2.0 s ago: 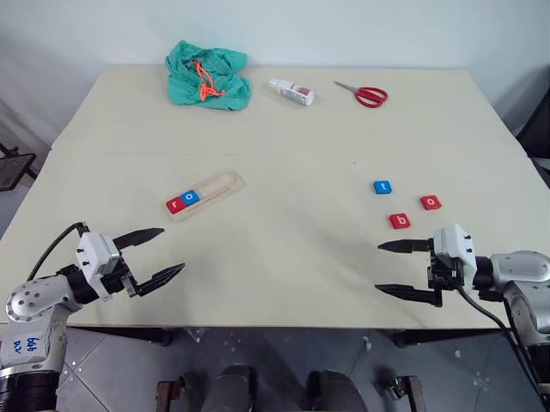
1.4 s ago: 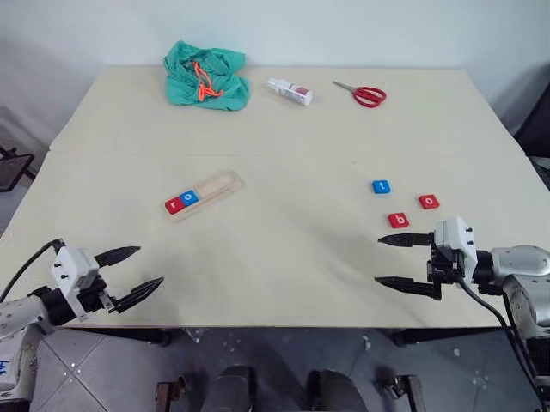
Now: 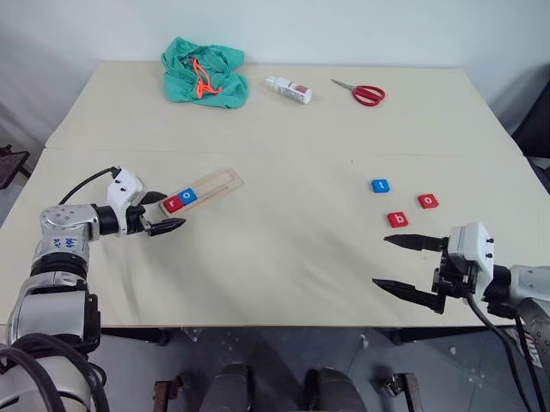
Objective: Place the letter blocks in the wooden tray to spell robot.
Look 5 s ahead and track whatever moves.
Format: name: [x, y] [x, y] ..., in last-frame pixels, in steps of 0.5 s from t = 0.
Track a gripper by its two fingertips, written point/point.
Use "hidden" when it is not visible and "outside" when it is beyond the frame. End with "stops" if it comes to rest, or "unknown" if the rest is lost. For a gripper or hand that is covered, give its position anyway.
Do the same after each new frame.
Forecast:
wooden tray: [201, 194] [204, 193] [225, 202] [291, 235] [330, 258] [333, 267] [333, 271] [333, 270] [330, 270] stops
red letter r block: [173, 204] [175, 203] [194, 209] [257, 235] [290, 255] [294, 262] stops
blue letter o block: [187, 197] [190, 196] [210, 204] [275, 232] [308, 254] [312, 263] [315, 265] [315, 264] stops
left gripper: [168, 196]/[186, 221] [171, 195]/[188, 217] [192, 200]/[205, 224] [258, 222]/[261, 253] [292, 242]/[296, 275] [297, 250]/[300, 282] [297, 246]/[301, 285] [291, 236]/[296, 278] [271, 235]/[275, 278] [250, 234]/[253, 278] [249, 234]/[253, 278]
right gripper: [383, 239]/[372, 280] [386, 235]/[373, 276] [387, 231]/[375, 273] [389, 235]/[381, 277] [398, 246]/[392, 288] [404, 246]/[395, 287] [405, 245]/[394, 285] [407, 242]/[393, 280] [425, 242]/[400, 266] [444, 243]/[407, 251] [444, 239]/[408, 248]

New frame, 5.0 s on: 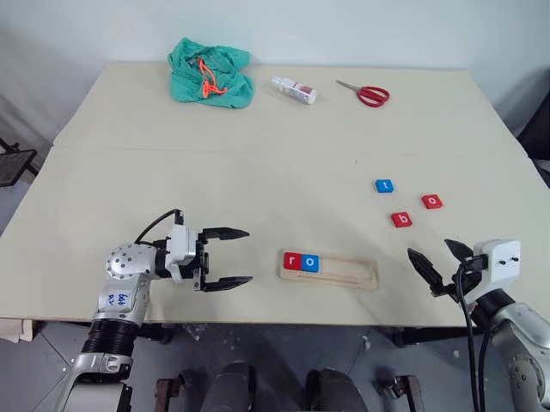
red letter b block: [401, 220] [400, 220] [400, 220] [399, 220] [395, 251] [401, 264] [404, 267] [403, 266] [404, 267] [400, 258] [348, 246]
left gripper: [249, 234]/[253, 278] [251, 234]/[253, 279] [251, 237]/[253, 281] [251, 238]/[253, 282] [250, 236]/[250, 281] [249, 236]/[247, 282] [249, 236]/[247, 282] [247, 238]/[247, 285] [236, 245]/[238, 292] [235, 242]/[237, 289] [233, 236]/[235, 281]
right gripper: [444, 239]/[408, 248] [424, 207]/[391, 214] [413, 212]/[388, 217] [407, 219]/[390, 222] [406, 251]/[384, 253] [415, 262]/[386, 264] [419, 253]/[384, 268] [413, 247]/[402, 282] [402, 248]/[400, 283] [399, 250]/[396, 268] [349, 238]/[344, 256]

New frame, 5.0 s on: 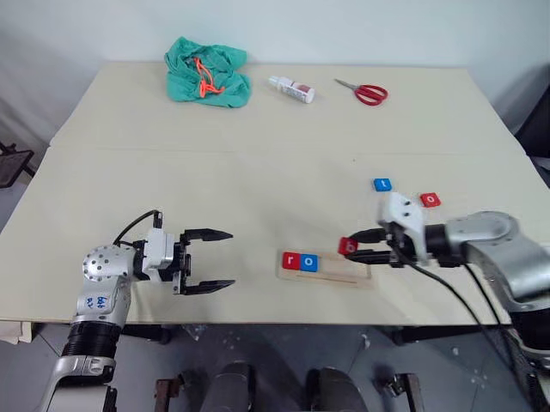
red letter b block: [348, 246] [335, 256] [328, 264] [329, 265] [329, 265] [327, 265] [328, 265] [325, 264] stops
red letter o block: [431, 200] [432, 201] [432, 201] [433, 201] [433, 201] [430, 200] [431, 201] [428, 199] [423, 197] [414, 206] [401, 236]
right gripper: [349, 238]/[344, 256] [336, 245]/[332, 266] [328, 250]/[326, 274] [380, 238]/[363, 261] [445, 226]/[410, 237] [473, 236]/[433, 240] [470, 230]/[429, 235] [456, 210]/[420, 215] [433, 191]/[408, 196] [421, 199]/[402, 204] [410, 229]/[389, 233]

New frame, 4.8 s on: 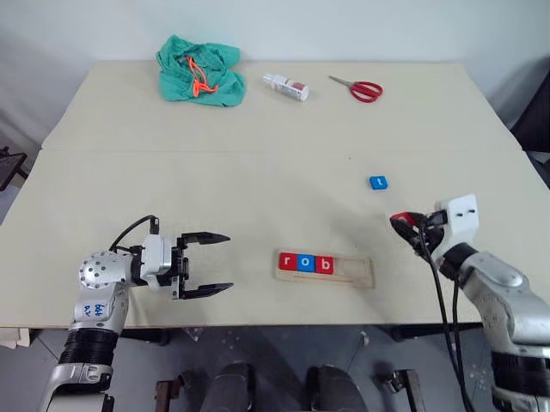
red letter o block: [402, 221] [400, 259] [402, 266] [402, 270] [402, 270] [401, 267] [360, 250] [355, 257] [349, 265] [348, 266] [344, 266]
left gripper: [230, 239]/[234, 284] [238, 233]/[240, 278] [239, 232]/[240, 277] [239, 232]/[241, 277] [236, 235]/[240, 281] [232, 238]/[237, 283] [236, 236]/[241, 281] [238, 235]/[242, 280] [239, 234]/[243, 278] stops
right gripper: [410, 213]/[390, 219] [410, 252]/[388, 255] [414, 246]/[387, 259] [408, 243]/[388, 269] [395, 246]/[395, 283] [394, 257]/[397, 277] [358, 239]/[354, 259] [350, 241]/[346, 268] [342, 242]/[338, 277] [355, 254]/[353, 270] [355, 263]/[355, 266]

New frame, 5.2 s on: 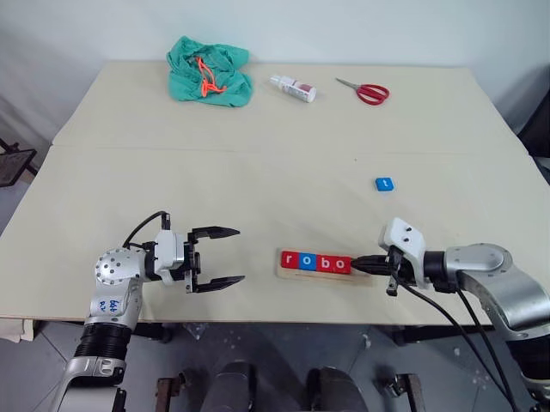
blue letter t block: [384, 184] [386, 185] [379, 182] [374, 181] [374, 190] [384, 215] [392, 249] [393, 264] [390, 262] [386, 256] [382, 251]
left gripper: [241, 232]/[245, 276] [240, 233]/[244, 277] [241, 232]/[245, 277] [240, 239]/[243, 285] [236, 242]/[240, 289] [236, 242]/[239, 289] [237, 238]/[239, 284] stops
right gripper: [351, 262]/[351, 265] [394, 215]/[382, 224] [397, 199]/[368, 208] [384, 184]/[360, 191] [380, 186]/[359, 192] [393, 211]/[372, 215] [402, 246]/[381, 249] [405, 253]/[373, 260] [397, 248]/[372, 264] [389, 244]/[375, 262] [382, 240]/[377, 260]

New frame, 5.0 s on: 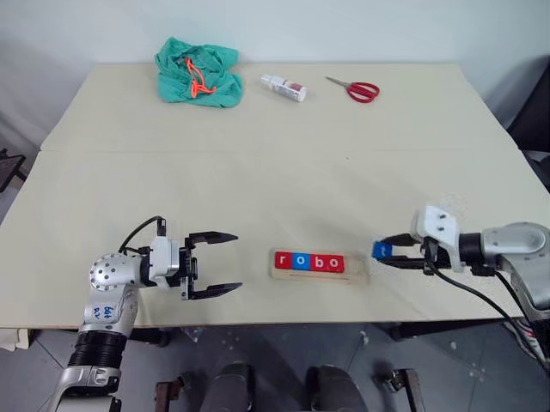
blue letter t block: [382, 251] [361, 258] [359, 264] stops
right gripper: [382, 240]/[377, 260] [359, 248]/[356, 268] [356, 248]/[353, 273] [354, 234]/[349, 271] [346, 247]/[346, 251] [349, 257]/[349, 261] [370, 266]/[370, 270] [369, 271]/[369, 275] [367, 276]/[367, 279] [365, 277]/[365, 281] [361, 275]/[361, 278]

